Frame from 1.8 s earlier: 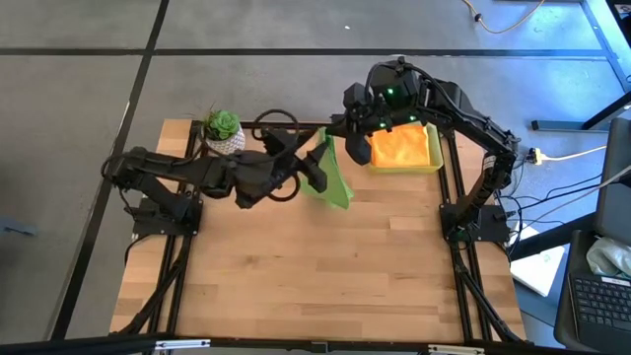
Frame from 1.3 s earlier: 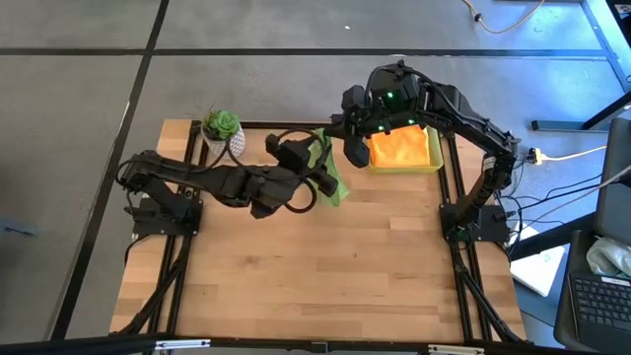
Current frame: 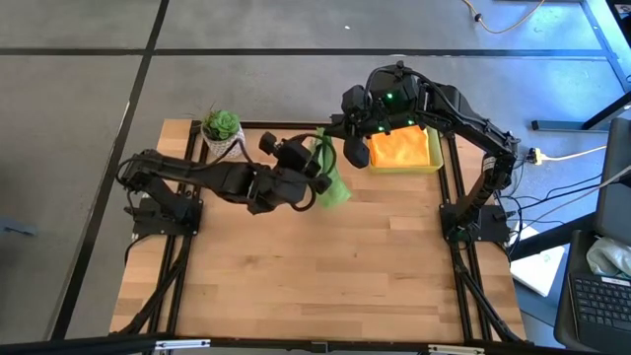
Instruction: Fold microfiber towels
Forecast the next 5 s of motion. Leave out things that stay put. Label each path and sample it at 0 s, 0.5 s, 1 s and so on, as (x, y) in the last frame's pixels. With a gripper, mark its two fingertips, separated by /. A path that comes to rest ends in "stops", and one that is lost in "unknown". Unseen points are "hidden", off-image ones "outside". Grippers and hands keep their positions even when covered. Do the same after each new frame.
green microfiber towel: (328, 174) (331, 174) (326, 171) (324, 169) (324, 170) (317, 172) (309, 174) (301, 177) (304, 209) (307, 226) (308, 222)
robot's left gripper: (308, 135)/(320, 144) (315, 143)/(326, 152) (305, 166)/(315, 175) (313, 185)/(322, 193) (312, 192)/(312, 192) (265, 169)/(265, 169) (235, 125)/(235, 125) (255, 186)/(255, 186) (268, 264)/(268, 264) (262, 237)/(262, 237) (267, 212)/(267, 212)
robot's right gripper: (323, 134)/(323, 133) (322, 132)/(322, 132) (324, 125)/(324, 124) (324, 124)/(324, 124) (327, 127)/(327, 126) (334, 128)/(334, 127) (327, 106)/(327, 106) (341, 196)/(341, 196) (366, 251)/(366, 251) (344, 214)/(343, 213) (349, 203)/(349, 203)

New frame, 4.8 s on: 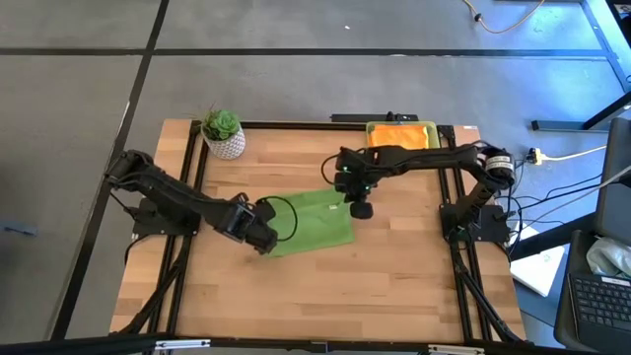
robot's left gripper: (263, 221)/(263, 221) (268, 209)/(268, 209) (260, 214)/(260, 214) (260, 205)/(260, 206) (257, 205)/(259, 208) (273, 224)/(275, 226) (267, 237)/(269, 239) (264, 236)/(267, 238) (270, 239)/(272, 241) (284, 258)/(286, 260) (304, 273)/(306, 275)
robot's right gripper: (345, 202)/(345, 202) (351, 204)/(351, 204) (342, 195)/(342, 195) (343, 193)/(343, 191) (341, 202)/(342, 200) (322, 205)/(322, 204) (330, 196)/(330, 195) (346, 195)/(346, 194) (337, 214)/(337, 212) (358, 232)/(358, 232) (363, 214)/(363, 214)

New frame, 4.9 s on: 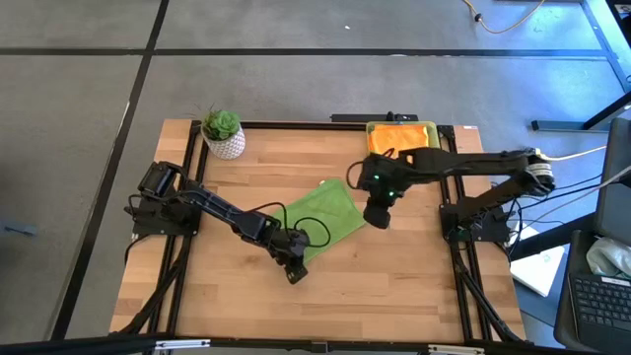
green microfiber towel: (314, 221) (315, 223) (315, 225) (313, 230) (313, 230) (312, 231) (312, 231) (313, 231) (315, 226) (323, 214) (331, 202)
robot's left gripper: (300, 268)/(301, 271) (294, 267)/(294, 270) (281, 250)/(281, 253) (296, 275)/(298, 278) (291, 266)/(292, 268) (278, 246)/(279, 248) (263, 248)/(264, 251) (254, 258)/(254, 261) (261, 255)/(261, 259) (259, 251)/(259, 255) (261, 247)/(262, 250)
robot's right gripper: (365, 215)/(365, 215) (358, 247)/(358, 246) (339, 269)/(339, 269) (340, 274)/(340, 273) (320, 288)/(318, 282) (304, 295)/(301, 282) (307, 284)/(305, 277) (308, 272)/(308, 271) (310, 247)/(310, 247) (336, 217)/(336, 217) (350, 196)/(350, 196)

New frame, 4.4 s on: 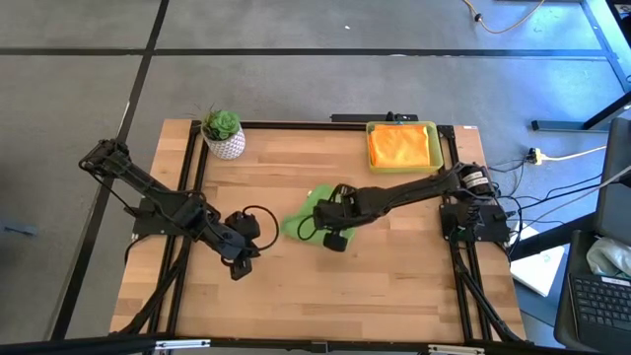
green microfiber towel: (321, 217) (330, 204) (338, 192) (344, 180) (344, 177) (344, 177) (344, 177) (339, 177) (338, 177) (353, 177) (392, 129)
robot's left gripper: (259, 252)/(259, 256) (260, 250)/(260, 254) (270, 237)/(270, 241) (271, 239)/(272, 242) (272, 239)/(273, 243) (274, 240)/(274, 243) (274, 240)/(275, 243) (273, 241)/(274, 245) (270, 249)/(271, 252) stops
robot's right gripper: (331, 220)/(331, 219) (350, 200)/(350, 200) (355, 180)/(355, 180) (357, 155)/(357, 155) (359, 154)/(359, 154) (351, 147)/(357, 139) (349, 198)/(349, 183) (348, 208)/(349, 195) (342, 205)/(342, 205) (357, 170)/(357, 170) (398, 115)/(398, 115)

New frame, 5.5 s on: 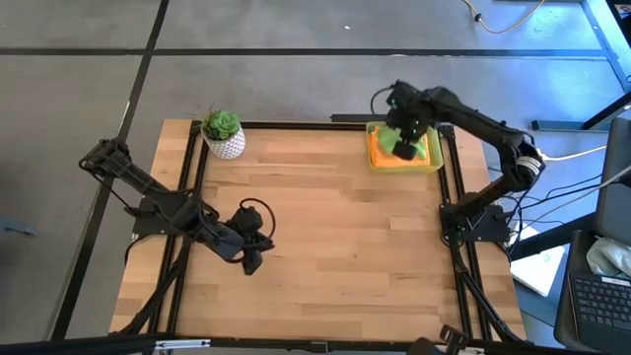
robot's right gripper: (406, 136)/(406, 135) (406, 169)/(406, 168) (399, 153)/(402, 146) (410, 137)/(417, 129) (414, 141)/(422, 138) (411, 149)/(419, 146) (417, 141)/(418, 141) (419, 137)/(421, 136) (405, 126)/(413, 123) (393, 148)/(396, 147) (391, 145)/(393, 144)

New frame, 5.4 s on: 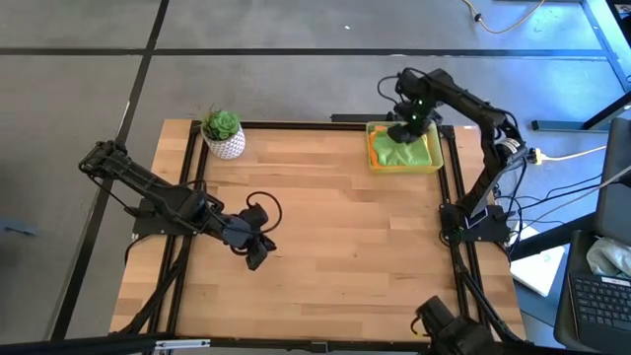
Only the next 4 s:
robot's left gripper: (274, 246)/(275, 249) (274, 247)/(276, 250) (274, 245)/(276, 248) (277, 244)/(278, 246) (276, 231)/(277, 233) (258, 183)/(260, 186) (245, 172)/(246, 174) (218, 152)/(219, 154) (233, 169)/(234, 171)
robot's right gripper: (406, 143)/(409, 142) (421, 164)/(423, 162) (409, 141)/(412, 140) (382, 159)/(385, 158) (381, 155)/(384, 154) (381, 159)/(384, 158) (384, 170)/(386, 169) (386, 166)/(388, 165) (387, 158)/(389, 157)

